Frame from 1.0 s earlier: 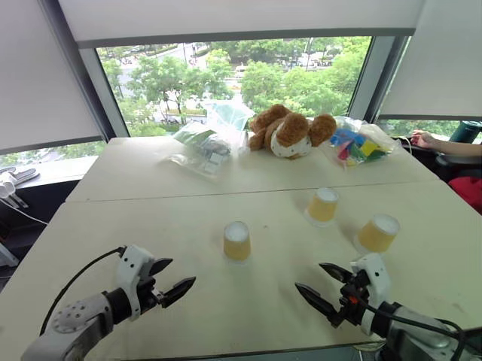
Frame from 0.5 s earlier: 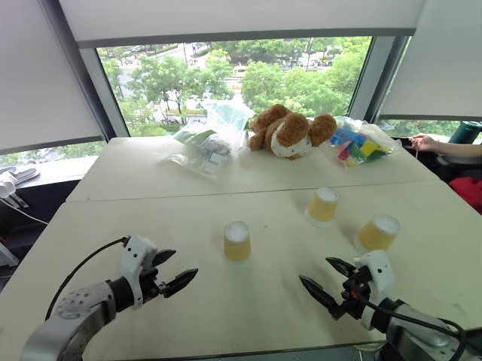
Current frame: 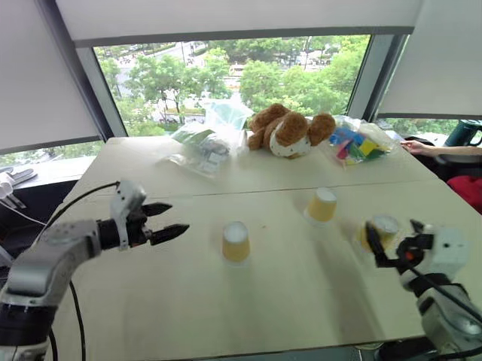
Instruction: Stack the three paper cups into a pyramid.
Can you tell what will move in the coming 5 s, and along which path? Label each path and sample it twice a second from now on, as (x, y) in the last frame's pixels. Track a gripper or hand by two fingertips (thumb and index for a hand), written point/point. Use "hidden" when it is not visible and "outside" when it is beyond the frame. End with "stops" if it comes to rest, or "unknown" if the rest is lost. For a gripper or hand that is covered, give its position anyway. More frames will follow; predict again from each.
yellow and white paper cup: (377, 235) (372, 233) (373, 233) (331, 261) (298, 256) (291, 259) (289, 258) (287, 257) (289, 258) stops
yellow and white paper cup: (322, 207) (316, 205) (316, 205) (316, 205) (316, 205) (316, 205) (313, 204) (310, 203) (320, 227) (331, 258) (325, 260)
yellow and white paper cup: (236, 242) (232, 243) (232, 243) (232, 243) (232, 243) (232, 243) (229, 243) (227, 244) (229, 243) stops
black smartphone: (395, 137) (415, 133) (443, 131) (472, 146) (468, 151) (464, 153) (455, 153) (450, 152) (458, 150) (471, 147) (475, 144)
left gripper: (173, 206)/(190, 226) (191, 218)/(204, 244) (203, 232)/(214, 263) (204, 241)/(213, 274) (206, 244)/(215, 277) (204, 247)/(213, 280) (205, 227)/(215, 257) (203, 234)/(215, 264) (208, 234)/(218, 264) (214, 234)/(223, 264) (214, 232)/(221, 262)
right gripper: (410, 220)/(367, 221) (407, 220)/(370, 218) (392, 224)/(364, 218) (347, 243)/(319, 251) (311, 235)/(287, 250) (302, 227)/(281, 251) (332, 178)/(307, 189) (325, 187)/(301, 196) (336, 210)/(313, 219) (349, 237)/(325, 250) (340, 241)/(318, 255)
person's hand: (401, 142)/(403, 147) (418, 138)/(416, 144) (444, 130)/(438, 138) (466, 147)/(459, 156) (463, 151)/(456, 157) (460, 153)/(453, 157) (450, 146)/(438, 153) (444, 144)/(432, 152) (453, 146)/(443, 154) (466, 147)/(458, 156) (471, 147)/(461, 157)

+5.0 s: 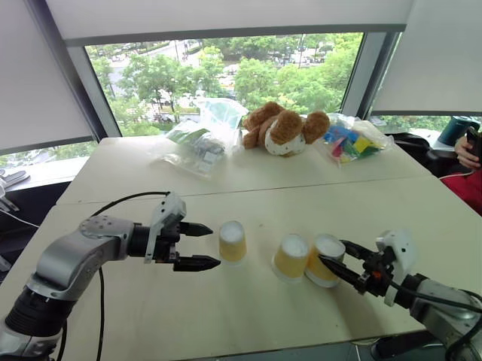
yellow and white paper cup: (325, 260) (325, 262) (327, 263) (331, 265) stops
yellow and white paper cup: (232, 243) (232, 243) (234, 243) (236, 243) (246, 244) (246, 244) (243, 192) (295, 213) (334, 232) (333, 234) (331, 235)
left gripper: (214, 232)/(221, 262) (212, 232)/(220, 262) (216, 225)/(225, 253) (222, 216)/(233, 242) (244, 214)/(251, 243) (252, 220)/(257, 240) (249, 166)/(252, 184) (307, 188)/(307, 209) (352, 208)/(349, 231) (352, 210)/(346, 235) (351, 212)/(344, 238)
right gripper: (340, 241)/(318, 255) (336, 240)/(308, 265) (334, 233)/(313, 261) (334, 225)/(316, 256) (323, 241)/(307, 277) (323, 243)/(306, 278) (347, 235)/(328, 266) (375, 246)/(347, 271) (398, 255)/(362, 275) (392, 253)/(357, 273) (387, 252)/(352, 272)
person's hand: (471, 147)/(461, 157) (471, 147)/(461, 157) (472, 149)/(462, 159) (474, 152)/(464, 160) (472, 153)/(465, 162) (477, 150)/(469, 162) (480, 154)/(474, 164) stops

